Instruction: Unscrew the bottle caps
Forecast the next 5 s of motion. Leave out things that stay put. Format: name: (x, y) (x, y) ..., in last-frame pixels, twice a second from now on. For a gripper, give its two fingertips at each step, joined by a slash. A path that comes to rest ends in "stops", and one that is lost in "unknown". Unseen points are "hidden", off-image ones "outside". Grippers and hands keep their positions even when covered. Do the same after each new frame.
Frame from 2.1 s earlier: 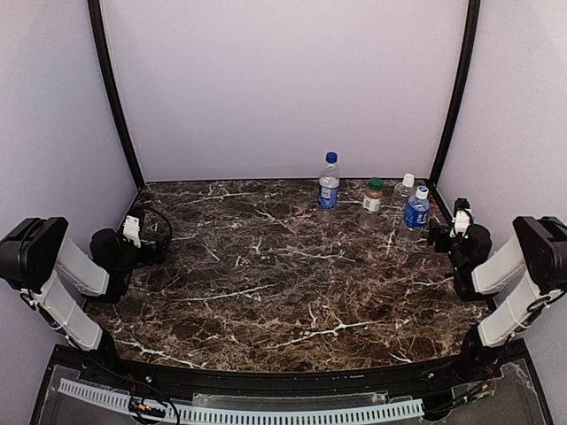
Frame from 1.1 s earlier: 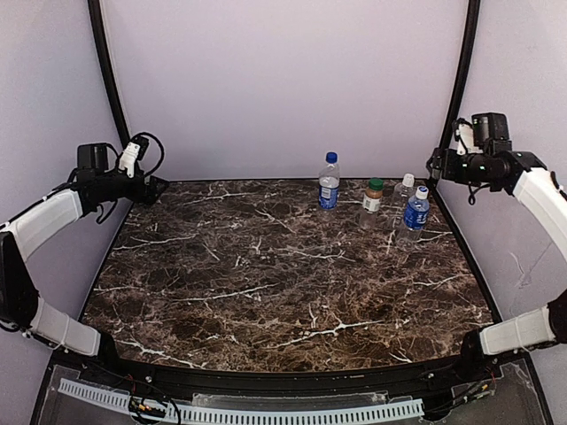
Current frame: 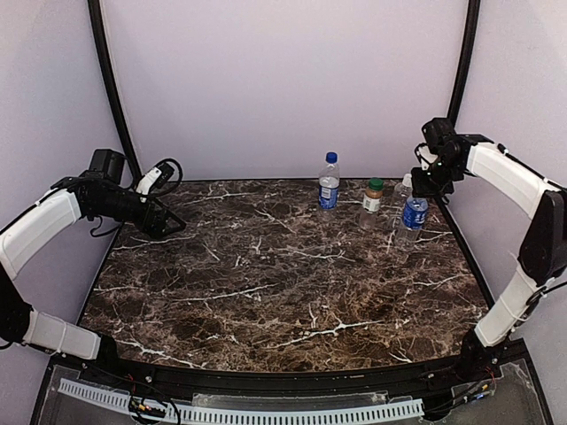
blue-label water bottle: (413, 217) (389, 217) (251, 210) (229, 203) (210, 198) (206, 198) (203, 198) (201, 199) (194, 208) (186, 223) (186, 215)
white bottle cap with blue top: hidden (401, 186) (292, 178) (271, 171) (252, 167) (250, 184) (249, 192) (247, 194) (240, 205) (232, 227) (232, 221)
robot's left gripper: (167, 210)/(184, 226) (173, 206)/(187, 223) (202, 174)/(210, 208) (215, 193)/(219, 228) (210, 194)/(215, 216) (200, 191)/(200, 217) (196, 185)/(198, 210) (196, 186)/(197, 211) (195, 192)/(195, 216) (190, 227)/(182, 251) (196, 205)/(192, 231)
robot's right gripper: (416, 195)/(424, 194) (396, 190)/(405, 189) (281, 179)/(287, 179) (249, 169)/(254, 170) (248, 170)/(265, 175) (253, 167)/(267, 173) (248, 183)/(260, 190) (245, 194)/(251, 198) (241, 200)/(247, 200) (231, 244)/(231, 243) (237, 240)/(248, 206)

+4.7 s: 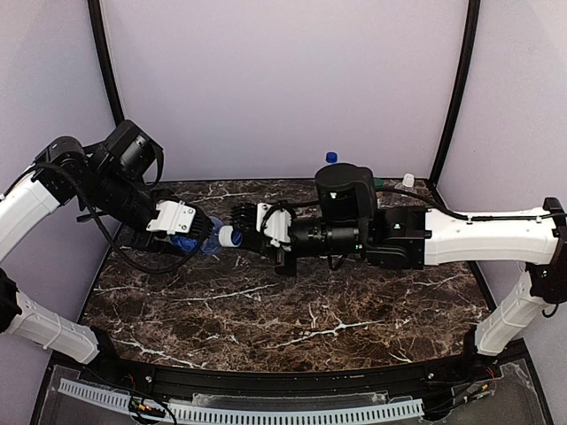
blue-label water bottle: (184, 231) (187, 206) (189, 182) (190, 165) (190, 165) (186, 173) (179, 189) (183, 210) (184, 211) (192, 184) (193, 169)
white bottle cap with blue top: (229, 236) (234, 213) (238, 190) (241, 174) (240, 176) (236, 184) hidden (226, 233) (226, 221) (239, 188) (242, 173)
robot's left gripper: (192, 230)/(184, 255) (196, 185)/(196, 211) (191, 145)/(195, 167) (189, 144)/(192, 165) (190, 146)/(193, 167) (187, 159)/(189, 180) (185, 179)/(185, 201) (188, 202)/(186, 225) (187, 205)/(185, 228) (191, 171)/(193, 195) (188, 151)/(193, 173)
robot's right gripper: (229, 244)/(229, 243) (239, 222)/(258, 193) (241, 178)/(259, 181) (242, 171)/(252, 175) (241, 174)/(246, 176) (233, 190)/(239, 187) (225, 213)/(231, 198) (228, 239)/(225, 226) (228, 235)/(222, 228) (227, 218)/(245, 160) (245, 177)/(267, 172)

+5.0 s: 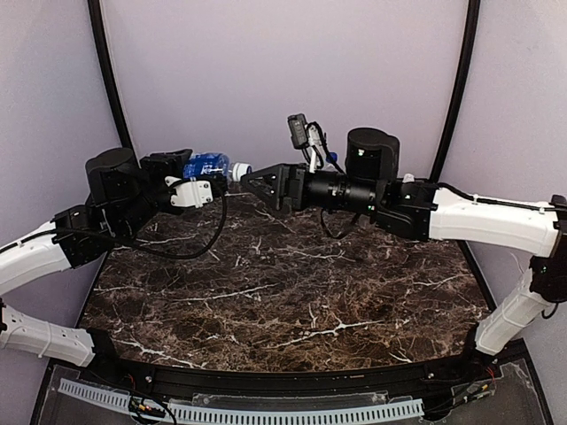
blue-label water bottle: (193, 168) (192, 171) (192, 172) (188, 188) (184, 204) (184, 211) (188, 201) (191, 177) stops
white bottle cap with blue top: (242, 172) (241, 178) (242, 181) (235, 203) (228, 225) (227, 233) (233, 216) (240, 188) stops
robot's left gripper: (188, 150)/(193, 173) (190, 154)/(193, 176) (190, 155)/(194, 177) (190, 158)/(194, 181) (191, 188)/(191, 212) (189, 208)/(186, 231) (191, 186)/(191, 209) (188, 157)/(192, 178) (190, 156)/(193, 177) (192, 157)/(194, 178) (191, 161)/(193, 184)
robot's right gripper: (243, 180)/(264, 176) (244, 170)/(254, 176) (242, 178)/(249, 182) (236, 184)/(242, 182) (227, 230)/(229, 214) (227, 245)/(221, 237) (225, 242)/(234, 187) (254, 166)/(284, 152) (241, 179)/(259, 182) (241, 184)/(246, 186) (235, 190)/(241, 187)

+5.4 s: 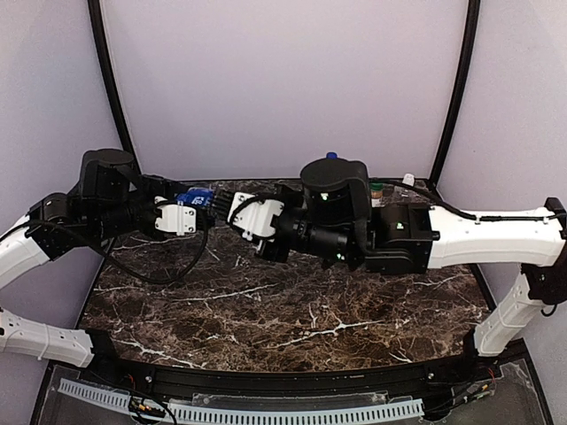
blue-label water bottle: (183, 197) (180, 207) (184, 197) (192, 179) (196, 187) (198, 200) (201, 203) (204, 206) (312, 215) (408, 226) (440, 234)
white bottle cap with blue top: hidden (221, 230) (248, 265) (298, 307) (337, 325) (353, 343) stops
robot's left gripper: (192, 187)/(191, 210) (186, 204)/(182, 228) (189, 192)/(189, 215) (190, 160)/(193, 182) (198, 175)/(202, 198) (203, 196)/(206, 219) (203, 192)/(206, 215) (201, 180)/(209, 227) (183, 206)/(195, 252) (146, 241)/(170, 274) (128, 236)/(160, 251)
robot's right gripper: (229, 222)/(233, 207) (224, 238)/(219, 230) (227, 226)/(226, 185) (246, 177)/(279, 134) (248, 183)/(272, 161) (234, 191)/(250, 179) (231, 193)/(242, 184) (235, 192)/(243, 187) (312, 196)/(322, 194) (416, 205)/(427, 204) (449, 217)/(458, 217)

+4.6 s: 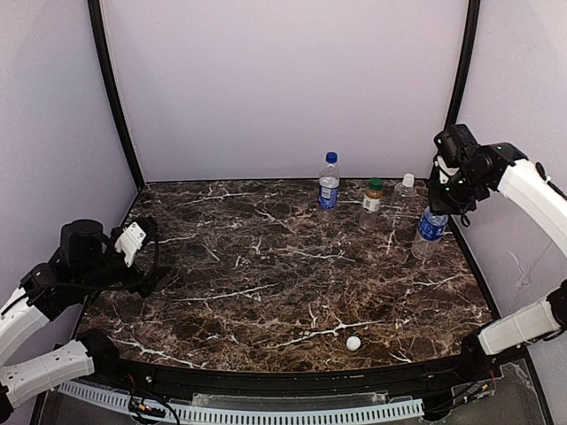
blue-label water bottle: (431, 229) (443, 236) stops
clear unlabeled bottle with white cap: (402, 202) (402, 202) (402, 202) (402, 202) (402, 202) (403, 201) (389, 171) (333, 124) (208, 214) (189, 231) (187, 226)
robot's left gripper: (142, 239)/(169, 268) (130, 241)/(161, 256) (134, 243)/(164, 258) (138, 245)/(167, 261) (133, 245)/(162, 258) (134, 246)/(163, 259) (135, 246)/(163, 258) (142, 245)/(168, 262) (166, 205)/(176, 243) (187, 219)/(192, 250) (188, 220)/(192, 245)
robot's right gripper: (433, 208)/(443, 208) (449, 215)/(458, 216) (443, 214)/(463, 216) (429, 187)/(459, 188) (401, 177)/(421, 177) (402, 183)/(415, 182) (412, 176)/(421, 175) (342, 97)/(352, 95) (210, 199)/(218, 193) (202, 202)/(209, 197) (202, 199)/(209, 196)

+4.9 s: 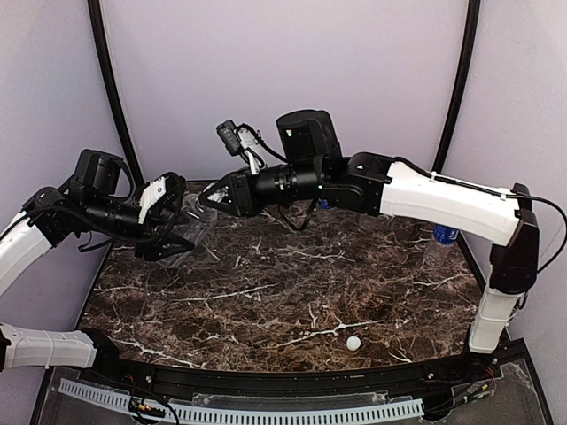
clear unlabeled bottle with white cap: (189, 229) (178, 201) (178, 175) (180, 167) (180, 168) (180, 170) (174, 191) (171, 224) (177, 244) (179, 216) (181, 187)
robot's left gripper: (188, 220)/(192, 245) (179, 200)/(186, 226) (181, 160)/(186, 185) (179, 152)/(185, 175) (180, 153)/(185, 175) (180, 153)/(185, 174) (176, 171)/(180, 194) (187, 225)/(184, 249) (189, 235)/(184, 260) (189, 198)/(190, 222) (180, 165)/(184, 186)
robot's right gripper: (201, 199)/(209, 196) (210, 194)/(230, 189) (216, 183)/(238, 185) (220, 171)/(236, 175) (219, 169)/(229, 173) (219, 176)/(225, 178) (207, 200)/(214, 192) (215, 253)/(213, 236) (220, 262)/(211, 247) (245, 207)/(266, 149) (233, 186)/(253, 187)

